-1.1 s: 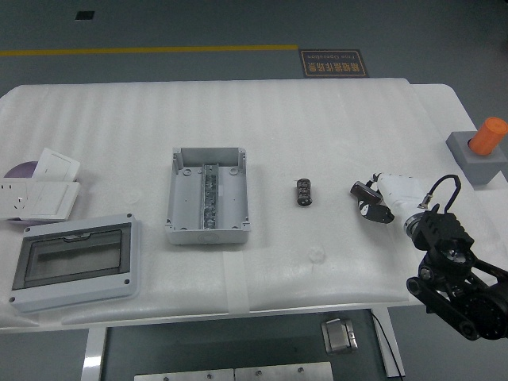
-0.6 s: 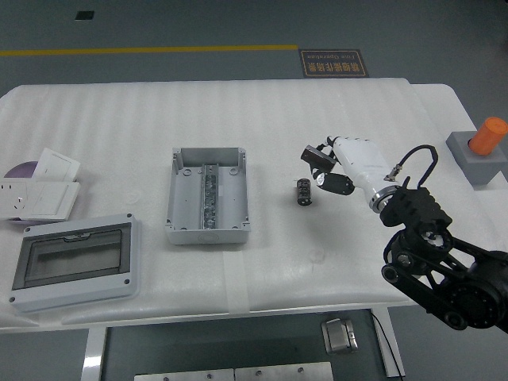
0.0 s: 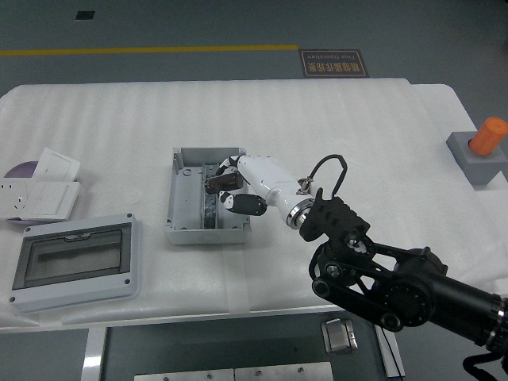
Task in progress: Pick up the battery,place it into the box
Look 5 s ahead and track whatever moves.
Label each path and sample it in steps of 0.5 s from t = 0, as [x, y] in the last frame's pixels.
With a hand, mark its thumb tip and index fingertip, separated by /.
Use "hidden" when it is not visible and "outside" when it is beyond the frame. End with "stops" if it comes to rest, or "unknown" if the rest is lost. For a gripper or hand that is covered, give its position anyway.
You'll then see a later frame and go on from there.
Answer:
dark cylindrical battery: [224, 183] [229, 218] stops
dark cylindrical battery: [304, 192] [304, 192] [304, 192] [304, 192] [305, 192] [306, 194] [304, 196] [291, 191] [277, 189] stops
white five-fingered robot hand: [220, 193]/[217, 172] [221, 198]/[225, 154] [289, 192]/[299, 148] [295, 211]/[302, 168] [294, 211]/[305, 174] [294, 208]/[306, 180] [294, 207]/[305, 183] [269, 192]/[276, 171] [246, 174]/[248, 159] [261, 183]/[266, 159] [265, 202]/[276, 161]

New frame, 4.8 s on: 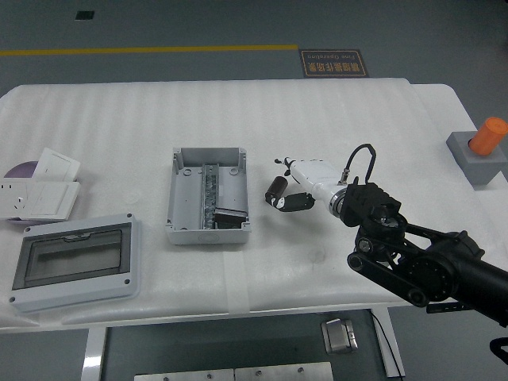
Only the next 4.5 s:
dark cylindrical battery: [276, 189] [276, 189] [276, 189] [276, 192] [252, 179] [224, 188] [227, 192] [231, 186] stops
white five-fingered robot hand: [266, 198]/[275, 160] [264, 207]/[278, 162] [261, 202]/[278, 160] [265, 202]/[281, 174] [243, 190]/[259, 165] [216, 200]/[227, 170] [226, 201]/[234, 156] [296, 166]/[318, 120] [335, 148]/[364, 114] [354, 123]/[374, 107]

